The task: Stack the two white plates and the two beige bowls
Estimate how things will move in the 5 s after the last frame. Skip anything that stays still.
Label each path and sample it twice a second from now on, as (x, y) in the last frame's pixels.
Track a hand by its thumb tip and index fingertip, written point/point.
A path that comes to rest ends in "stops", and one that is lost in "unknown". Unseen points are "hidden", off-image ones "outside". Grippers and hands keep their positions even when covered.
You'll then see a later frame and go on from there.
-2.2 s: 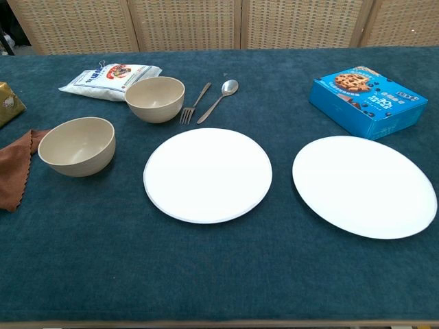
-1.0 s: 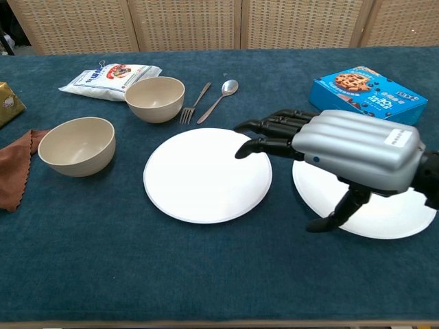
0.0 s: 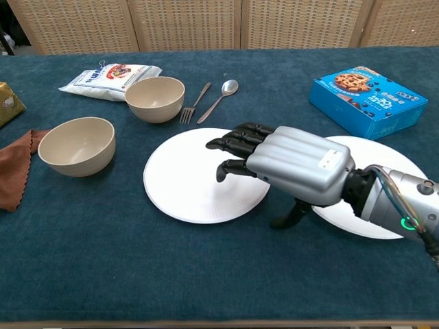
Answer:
white plate: (207, 175) (207, 175) (206, 175) (205, 174) (222, 161) (275, 131) (340, 99) (372, 112) (377, 141) (376, 160) (381, 179)
right robot hand: (271, 225)/(219, 181) (256, 218)/(222, 188) (247, 211)/(229, 196) (245, 203)/(233, 194) (262, 173)/(253, 167) (317, 114)/(310, 109) (391, 67)/(384, 64) (427, 85)/(420, 83) (434, 130)/(417, 120) (438, 171)/(405, 146) (438, 208)/(391, 144)

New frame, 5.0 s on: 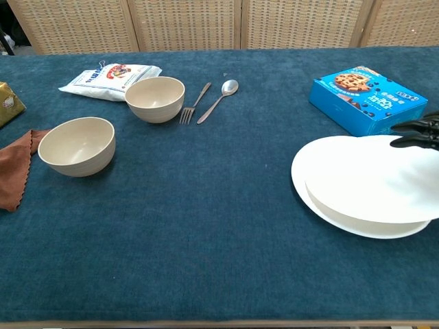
white plate: (381, 179) (392, 196) (393, 199) (393, 199) (393, 199) (385, 195) (372, 188) (366, 187) (362, 186) stops
right robot hand: (438, 208)/(391, 144) (438, 212)/(418, 142) outside (438, 233)/(427, 167) (438, 231)/(415, 171) (438, 225)/(397, 170) (438, 217)/(381, 164) (438, 215)/(369, 154) (438, 183)/(391, 109) (438, 137)/(426, 55) outside

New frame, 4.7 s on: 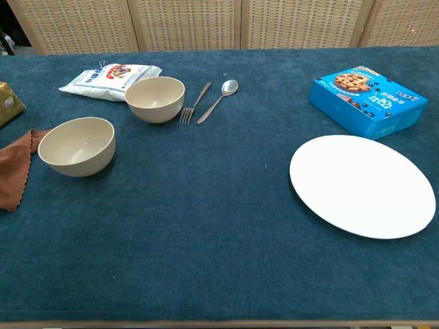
beige bowl: (155, 99) (155, 99) (155, 99) (155, 99) (155, 99) (161, 99) (145, 76) (87, 90) (71, 114) (77, 131) (72, 141)
left robot hand: outside (37, 127)/(72, 46) (126, 121)/(150, 64) (137, 121)/(153, 96) (143, 118)/(148, 106) (143, 105)/(147, 93) (121, 81)/(125, 68) (53, 99)/(59, 85) (36, 124)/(40, 111) (45, 142)/(49, 130) (19, 150)/(49, 88)

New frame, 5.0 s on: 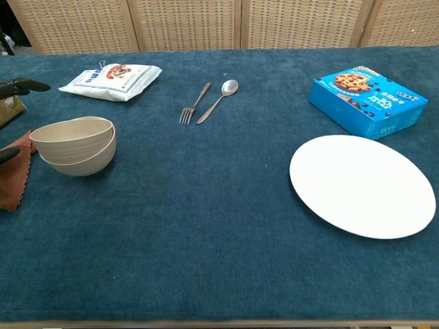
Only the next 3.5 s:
left robot hand: (19, 150)/(49, 88) (16, 179)/(61, 109) (27, 203)/(79, 132) (38, 218)/(91, 151) (45, 221)/(96, 157) (51, 223)/(101, 161) (39, 204)/(86, 134) outside

